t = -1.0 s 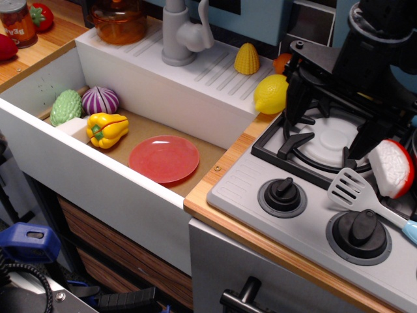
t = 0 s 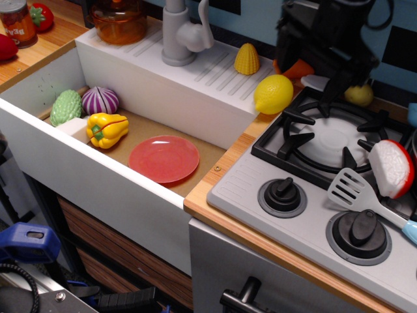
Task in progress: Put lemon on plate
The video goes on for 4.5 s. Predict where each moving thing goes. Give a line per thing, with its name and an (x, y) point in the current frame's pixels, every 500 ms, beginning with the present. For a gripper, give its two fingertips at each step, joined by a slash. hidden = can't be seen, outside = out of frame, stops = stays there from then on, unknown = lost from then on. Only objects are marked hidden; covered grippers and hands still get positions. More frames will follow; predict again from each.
yellow lemon: (274, 94) (274, 94) (274, 94) (274, 94) (272, 93) (266, 91) (242, 97) (201, 115) (160, 132) (166, 143)
black robot gripper: (281, 72)/(325, 102) (273, 65)/(315, 91) (265, 58)/(304, 81) (263, 63)/(300, 86) (258, 75)/(295, 98) (246, 84)/(282, 106) (223, 96)/(257, 114) (184, 113)/(216, 132) (145, 130)/(175, 149) (152, 140)/(180, 160)

